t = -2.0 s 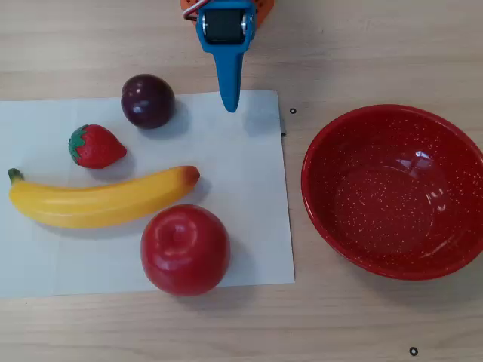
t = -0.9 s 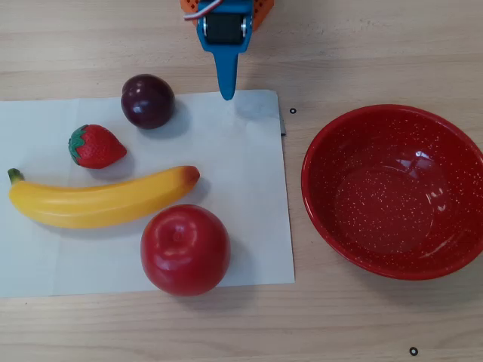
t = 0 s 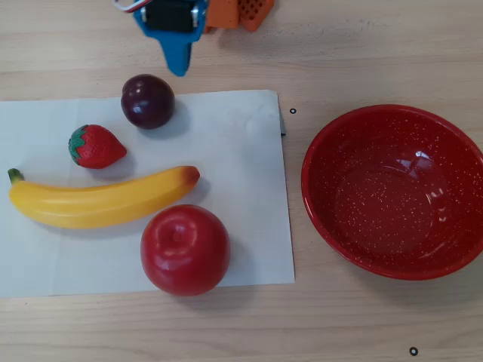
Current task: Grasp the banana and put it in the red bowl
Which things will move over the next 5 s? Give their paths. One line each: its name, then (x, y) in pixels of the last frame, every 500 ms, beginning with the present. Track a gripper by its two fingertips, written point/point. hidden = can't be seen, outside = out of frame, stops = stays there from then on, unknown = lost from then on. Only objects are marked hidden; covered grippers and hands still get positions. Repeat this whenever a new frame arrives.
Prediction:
yellow banana: (103, 201) (103, 201) (103, 201) (103, 201) (103, 201) (103, 201) (104, 192) (101, 180) (96, 159) (121, 121) (178, 77)
red strawberry: (97, 146) (97, 146) (97, 146) (97, 146) (92, 143) (85, 139) (89, 139) stops
blue robot gripper: (180, 75)/(180, 71) (119, 99)/(122, 95) (92, 169)/(95, 157) (88, 239)/(92, 164) (85, 254)/(91, 164) (84, 265)/(90, 164) (96, 228)/(92, 169) (93, 215)/(91, 166) (85, 196)/(87, 145) (113, 160)/(115, 108) (182, 117)/(179, 65)

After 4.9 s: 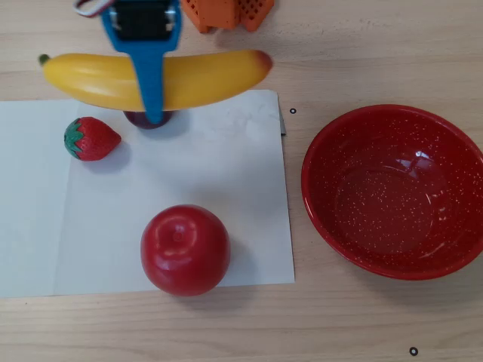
yellow banana: (156, 81) (264, 62) (353, 74) (376, 130) (404, 172) (414, 182) (410, 180) (408, 182) (406, 184) (411, 177) (412, 173)
blue robot gripper: (155, 122)/(155, 69) (291, 98)/(271, 47) (394, 103)/(356, 62) (417, 154)/(369, 112) (407, 157)/(368, 122) (336, 110)/(319, 89) (268, 76)/(264, 64) (243, 79)/(242, 67) (219, 81)/(220, 71) (221, 113)/(221, 105) (226, 114)/(226, 108)

